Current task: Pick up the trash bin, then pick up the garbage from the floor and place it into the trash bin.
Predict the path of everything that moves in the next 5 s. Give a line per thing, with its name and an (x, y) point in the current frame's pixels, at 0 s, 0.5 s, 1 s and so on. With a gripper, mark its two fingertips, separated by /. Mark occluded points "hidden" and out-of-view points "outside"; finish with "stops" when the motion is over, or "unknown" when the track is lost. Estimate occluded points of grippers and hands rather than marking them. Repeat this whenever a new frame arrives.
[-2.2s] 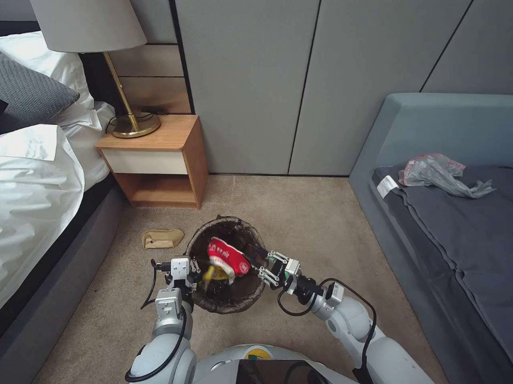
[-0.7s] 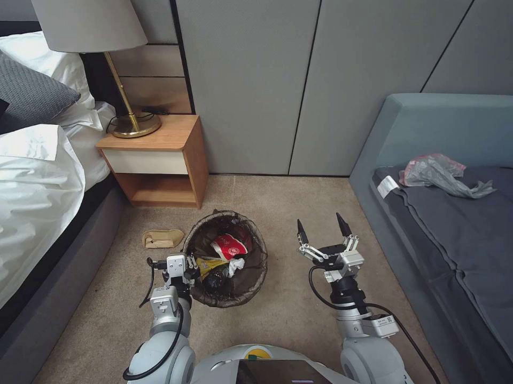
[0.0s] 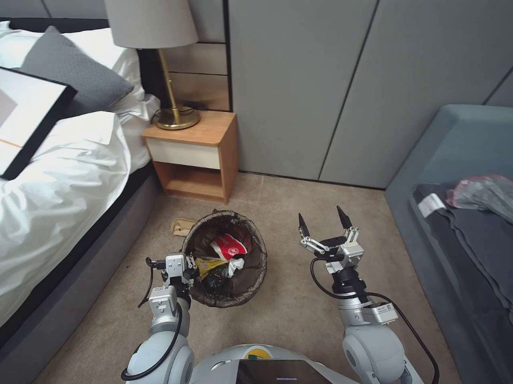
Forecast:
small red candy wrapper: hidden (286, 242) (318, 253) (325, 254) stops
brown paper bag: (191, 228) (224, 219) (257, 218) (266, 218) stops
crushed red and white paper bowl: hidden hidden (125, 379) (133, 369) stops
robot's right gripper: (338, 212)/(302, 219) (339, 207)/(303, 214) (339, 206)/(303, 213) (346, 200)/(311, 205) (351, 206)/(322, 206) (346, 235)/(321, 236) (342, 242)/(318, 243) (340, 246)/(317, 248) (337, 250)/(315, 252) (331, 253)/(319, 254) (326, 253)/(326, 253)

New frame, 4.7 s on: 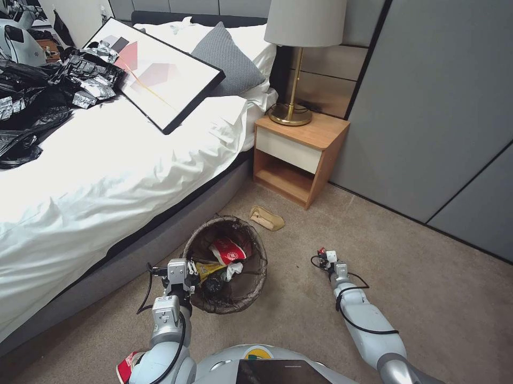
small red candy wrapper: (325, 254) (326, 254) (311, 225) (259, 219) (225, 242) (231, 274) (228, 280) (224, 278) stops
brown paper bag: (266, 218) (266, 218) (266, 218) (266, 218) (266, 218) (266, 218) (266, 218) (266, 218) (266, 219) (266, 223) (266, 230)
robot's right gripper: (329, 253)/(321, 253) (326, 253)/(326, 253) (319, 233)/(319, 233) (270, 192)/(270, 192) (218, 248)/(218, 248) (224, 243)/(216, 254) (237, 231)/(215, 260) (320, 203)/(282, 214) (340, 223)/(303, 229) (344, 218)/(307, 223) (347, 210)/(308, 216)

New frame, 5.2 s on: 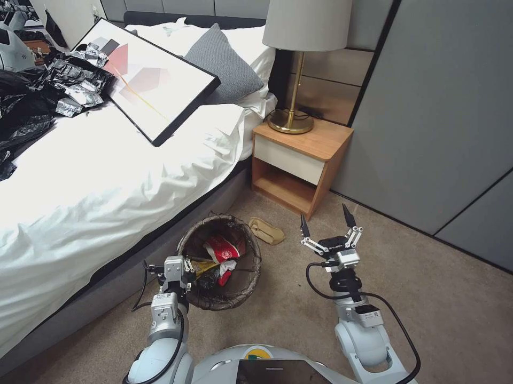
brown paper bag: (266, 230) (266, 230) (266, 230) (266, 230) (266, 230) (265, 230) (265, 230) (264, 223) (263, 212) (232, 206) (212, 259)
robot's right gripper: (342, 206)/(303, 215) (306, 194)/(276, 210) (288, 186)/(265, 198) (275, 208)/(257, 221) (277, 218)/(261, 232) (278, 226)/(266, 235) (276, 234)/(272, 236) (274, 231)/(273, 232) (274, 216)/(272, 216) (251, 216)/(250, 218) (236, 260)/(235, 263)

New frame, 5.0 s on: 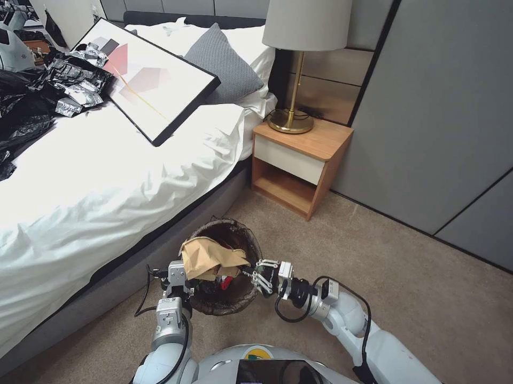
trash bin with black liner: (220, 266) (220, 266) (221, 266) (220, 266) (219, 266) (220, 266) (224, 272) (226, 275) (227, 277) (226, 279) (223, 279)
crushed red paper cup: hidden hidden (220, 255) (219, 255) (218, 255) (219, 256) (222, 261) (224, 264) stops
brown paper bag: (212, 259) (219, 260) (226, 261) (227, 261) (227, 261) (228, 261) (232, 268) (233, 270) stops
crushed red and white paper bowl: hidden hidden hidden hidden hidden hidden (139, 377) hidden (210, 335) (226, 326) (252, 318)
robot's left gripper: (188, 250)/(188, 250) (188, 250)/(188, 250) (188, 250)/(188, 250) (185, 249)/(185, 249) (186, 249)/(186, 249) (186, 250)/(186, 250) (189, 255)/(189, 255) (190, 257)/(190, 257) stops
robot's right gripper: (236, 260)/(235, 263) (235, 263)/(231, 271) (239, 256)/(227, 281) (267, 231)/(242, 258) (336, 217)/(299, 226) (343, 218)/(307, 225) (341, 206)/(305, 213) (340, 203)/(304, 210) (338, 202)/(303, 209) stops

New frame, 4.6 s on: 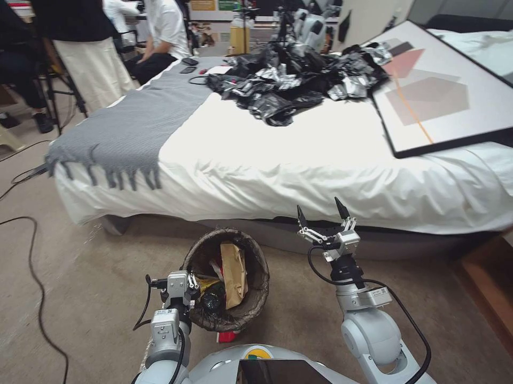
trash bin with black liner: (226, 280) (223, 279) (221, 277) (221, 274) (221, 272) (218, 268) (217, 265) stops
crushed red paper cup: (224, 268) (221, 266) (220, 263) (220, 260) (220, 258) (217, 254) (216, 252) stops
brown paper bag: (234, 275) (231, 273) (229, 271) (229, 268) (229, 267) (227, 263) (226, 260) stops
crushed red and white paper bowl: (231, 322) (257, 317) (281, 318) (288, 320) (285, 300) (283, 291) (282, 287) (282, 287) (282, 287) (285, 285) (287, 281)
robot's left gripper: (191, 260)/(191, 260) (190, 261)/(190, 261) (187, 260)/(187, 260) (185, 256)/(185, 256) (185, 256)/(185, 256) (184, 254)/(184, 254) (179, 249)/(179, 249) (175, 244)/(175, 244) (178, 246)/(178, 246) stops
robot's right gripper: (336, 200)/(300, 207) (336, 199)/(300, 207) (333, 198)/(298, 206) (334, 194)/(298, 201) (332, 194)/(296, 202) (334, 190)/(297, 198) (329, 187)/(294, 193) (306, 220)/(279, 223) (297, 277)/(273, 281) (289, 287)/(267, 290) (287, 283)/(278, 284)

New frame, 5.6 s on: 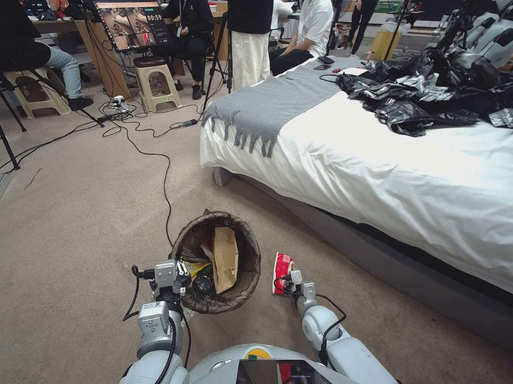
trash bin with black liner: (216, 262) (217, 265) (219, 267) (221, 269) stops
brown paper bag: (226, 259) (227, 262) (228, 264) (229, 266) (230, 267) stops
crushed red and white paper bowl: (285, 274) (288, 242) (274, 172) (249, 204) (239, 231) (234, 245) (234, 255) (233, 261) (234, 261) (232, 262) (229, 262)
robot's left gripper: (179, 247)/(179, 247) (179, 247)/(179, 247) (183, 251)/(183, 251) (186, 252)/(186, 252) (187, 252)/(187, 252) (189, 253)/(189, 253) (191, 254)/(191, 254) (192, 254)/(192, 254) (192, 254)/(192, 254) (192, 256)/(192, 256) (186, 254)/(186, 254)
robot's right gripper: (284, 280)/(283, 280) (285, 272)/(285, 272) (274, 179)/(274, 179) (240, 221)/(239, 221) (243, 232)/(243, 233) (235, 251)/(235, 251) (234, 260)/(234, 260) (237, 258)/(233, 273) (241, 250)/(232, 283) (246, 231)/(233, 263) (299, 197)/(265, 218)

